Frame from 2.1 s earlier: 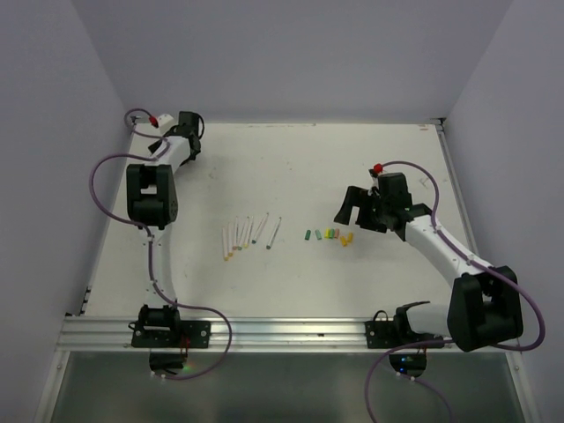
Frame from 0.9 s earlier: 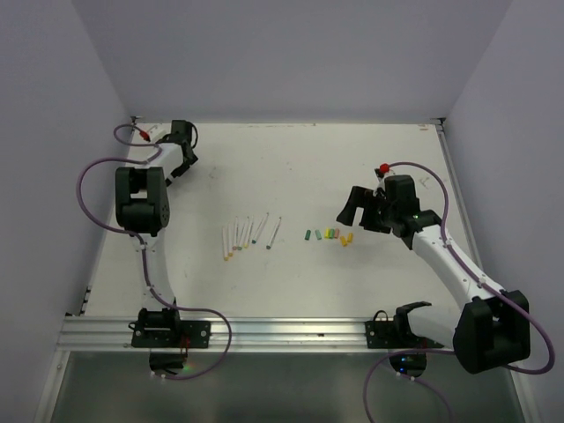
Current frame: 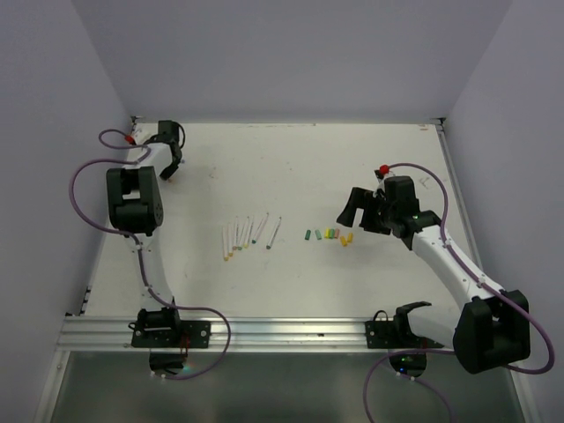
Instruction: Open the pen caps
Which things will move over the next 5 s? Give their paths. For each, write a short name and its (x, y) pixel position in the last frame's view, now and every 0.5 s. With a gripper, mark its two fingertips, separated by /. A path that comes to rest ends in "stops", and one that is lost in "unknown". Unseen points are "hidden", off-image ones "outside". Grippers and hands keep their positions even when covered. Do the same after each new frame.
white pen with orange end: (158, 174) (160, 193) (220, 188) (279, 238) (293, 246) (296, 246) (298, 245) (299, 244) (299, 244) (300, 243) (287, 250)
orange pen cap: hidden hidden (216, 167) (288, 218) (302, 226) (303, 225) (302, 224) hidden hidden hidden hidden
robot's left gripper: (164, 178)/(164, 178) (165, 199)/(165, 199) (227, 194)/(227, 194) (280, 247)/(280, 247) (291, 255)/(291, 255) (295, 252)/(295, 252) (297, 249)/(297, 249) (294, 248)/(301, 250) (307, 249)/(308, 249) (304, 246)/(305, 246) (308, 261)/(309, 261)
robot's right gripper: (338, 219)/(364, 225) (337, 224)/(362, 229) (329, 222)/(352, 226) (305, 222)/(322, 223) (298, 215)/(308, 217) (294, 219)/(296, 219) (291, 219)/(294, 219) (291, 220)/(294, 221) (290, 221)/(292, 221) (294, 216)/(297, 217) (308, 203)/(310, 204)

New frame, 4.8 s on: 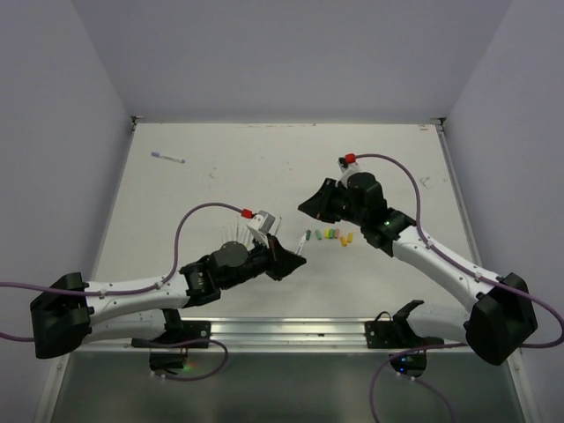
white pen with orange end: (299, 251) (262, 246) (220, 240) (215, 246) (211, 250) stops
robot's left gripper: (304, 257)/(305, 258) (272, 244)/(273, 244) (222, 239)/(223, 239) (207, 253)/(208, 253) (207, 254)/(211, 252) (201, 255)/(220, 244) (196, 226)/(221, 210) (173, 171)/(193, 151) (168, 170)/(186, 154) (165, 164)/(183, 148) (164, 168)/(183, 155)
robot's right gripper: (300, 207)/(302, 208) (335, 199)/(338, 200) (359, 233)/(362, 234) (360, 240)/(364, 241) (355, 237)/(360, 238) (353, 237)/(361, 239) (351, 226)/(370, 231) (351, 221)/(370, 226) (348, 225)/(367, 229) stops

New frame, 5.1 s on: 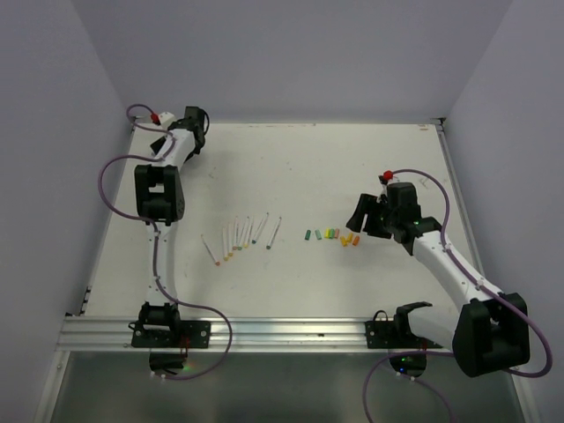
white pen with blue end: hidden hidden hidden (171, 158) (251, 203) (280, 238) (295, 254) (297, 253) (299, 252) (298, 248) (294, 240)
blue pen cap: hidden hidden hidden hidden (252, 182) (287, 218) (306, 235) (306, 233) (307, 232) (308, 232) hidden
robot's left gripper: (164, 170)/(182, 157) (160, 173)/(172, 160) (166, 168)/(166, 168) (168, 149)/(168, 149) (254, 209)/(254, 209) (291, 257)/(291, 257) (294, 257)/(294, 257) (297, 255)/(297, 255) (291, 250)/(305, 258) (309, 259)/(309, 259) (302, 248)/(303, 248)
robot's right gripper: (348, 224)/(366, 228) (348, 222)/(367, 226) (349, 221)/(367, 225) (347, 223)/(374, 229) (336, 214)/(358, 219) (303, 227)/(316, 228) (299, 228)/(303, 229) (296, 227)/(300, 228) (296, 228)/(298, 228) (296, 227)/(298, 227) (293, 213)/(295, 213)

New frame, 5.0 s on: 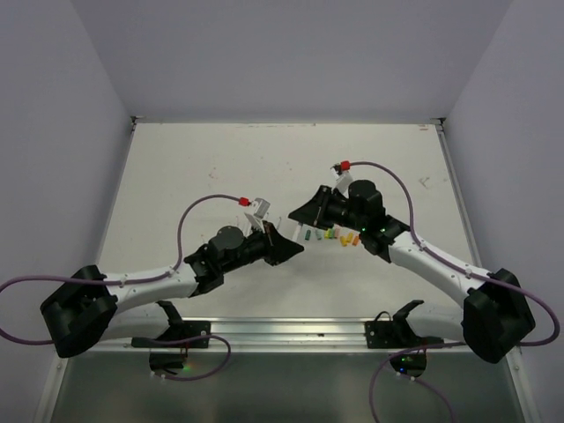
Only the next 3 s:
white pen with blue end: (293, 240) hidden hidden hidden hidden hidden (202, 263)
blue pen cap: hidden hidden (369, 228) (367, 237) (367, 241) stops
robot's left gripper: (302, 248)/(303, 248) (280, 254)/(282, 254) (217, 248)/(219, 248) (201, 266)/(202, 265) (196, 267)/(212, 255) (195, 263)/(219, 245) (213, 248)/(235, 233)
robot's right gripper: (293, 213)/(295, 213) (331, 180)/(333, 182) (365, 220)/(368, 222) (368, 237)/(371, 238) (363, 237)/(368, 240) (357, 233)/(374, 239) (354, 225)/(381, 234)

